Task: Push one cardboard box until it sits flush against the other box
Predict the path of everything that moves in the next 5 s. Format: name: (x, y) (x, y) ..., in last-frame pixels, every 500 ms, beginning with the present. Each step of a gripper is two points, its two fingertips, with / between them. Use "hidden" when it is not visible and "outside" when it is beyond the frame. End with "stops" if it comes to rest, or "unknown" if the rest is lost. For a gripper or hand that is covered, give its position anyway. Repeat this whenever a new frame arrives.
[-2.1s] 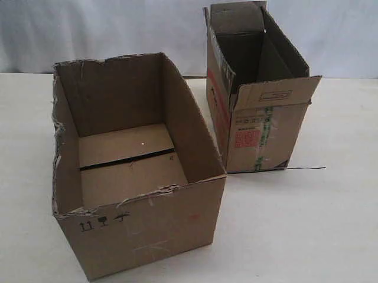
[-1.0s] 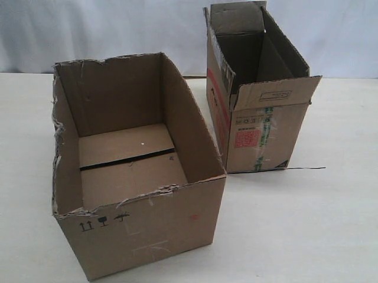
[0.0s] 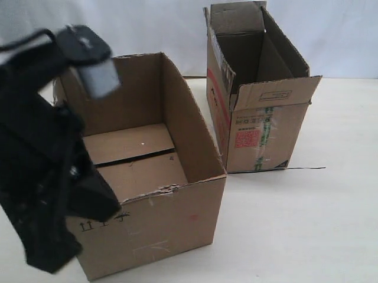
wide open cardboard box with torn edges: (137, 162) (137, 162) (135, 157) (132, 146) (129, 122) (129, 104) (129, 97) (128, 96) (128, 95) (136, 94) (149, 93)
robot's left gripper: (105, 221)/(105, 221) outside (140, 262)/(140, 262) (131, 210)/(131, 210) (137, 174)/(137, 174) (138, 141)/(138, 141) (131, 116)/(131, 116) outside (48, 67)/(48, 67) (74, 57)/(74, 57) (103, 67)/(103, 67)

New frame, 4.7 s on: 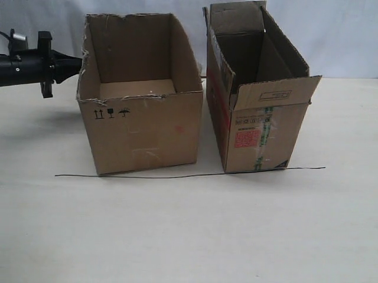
wide open cardboard box with torn edges: (141, 93) (155, 93) (167, 94) stops
narrow cardboard box with green tape: (258, 90) (258, 90) (266, 89) (265, 89) (265, 89) (265, 89) (265, 89) (270, 89) stops
robot's left gripper: (92, 65)/(92, 65) (110, 68)/(110, 68) (122, 70)/(122, 70) (114, 68)/(114, 68) (103, 74)/(103, 74) (100, 75)/(100, 75) (114, 77)/(114, 77) (128, 70)/(128, 70) (128, 71)/(128, 71) (80, 63)/(80, 63) (5, 86)/(5, 86)

